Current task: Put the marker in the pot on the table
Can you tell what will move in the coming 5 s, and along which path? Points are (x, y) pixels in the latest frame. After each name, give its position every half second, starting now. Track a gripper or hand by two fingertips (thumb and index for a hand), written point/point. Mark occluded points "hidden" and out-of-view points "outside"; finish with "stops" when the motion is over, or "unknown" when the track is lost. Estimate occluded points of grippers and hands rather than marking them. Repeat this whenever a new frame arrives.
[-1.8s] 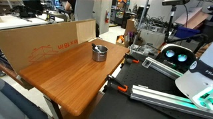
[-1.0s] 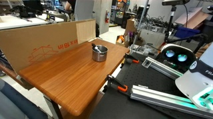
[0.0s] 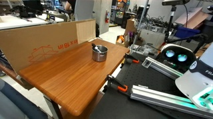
human hand: outside (210, 1)/(205, 2) (212, 4)/(209, 6) (209, 5)/(211, 9) (208, 16)/(207, 19) (209, 26)/(206, 28) (211, 32)/(208, 34) (212, 37)/(210, 39) (212, 39)/(210, 42) stops
gripper: outside outside outside outside (114, 8)/(108, 7) (111, 25)/(105, 28) (109, 34)/(103, 37) (104, 40)/(98, 44) (103, 44)/(97, 48) (101, 46)/(98, 49) (100, 48)/(99, 49)

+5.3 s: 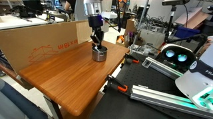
white marker with black cap: (98, 50) (98, 50) (98, 50) (98, 51) (98, 50) (96, 45) (89, 33) (90, 36) (90, 45) (88, 54) (86, 63)
human hand: (212, 37)/(209, 40) (212, 38)/(209, 40) (211, 39)/(208, 41) (211, 39)/(208, 42) (211, 35)/(208, 37) (211, 23)/(208, 26) (211, 15)/(208, 18) (206, 25)/(202, 28) (204, 35)/(200, 37) (205, 42)/(200, 43) (205, 48)/(200, 50)
gripper: (100, 48)/(100, 48) (100, 48)/(100, 48) (100, 47)/(98, 49) (99, 48)/(98, 48) (99, 48)/(98, 48) (97, 43)/(96, 44) (91, 30)/(90, 31) (91, 29)/(90, 29) (93, 45)/(91, 46) (92, 57)/(90, 58) (89, 60)/(87, 62)

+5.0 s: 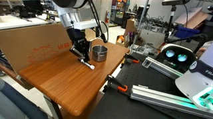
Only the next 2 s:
gripper: (89, 60)/(87, 62) (89, 58)/(84, 61) (89, 52)/(78, 58) (85, 41)/(72, 47) (86, 42)/(74, 48)

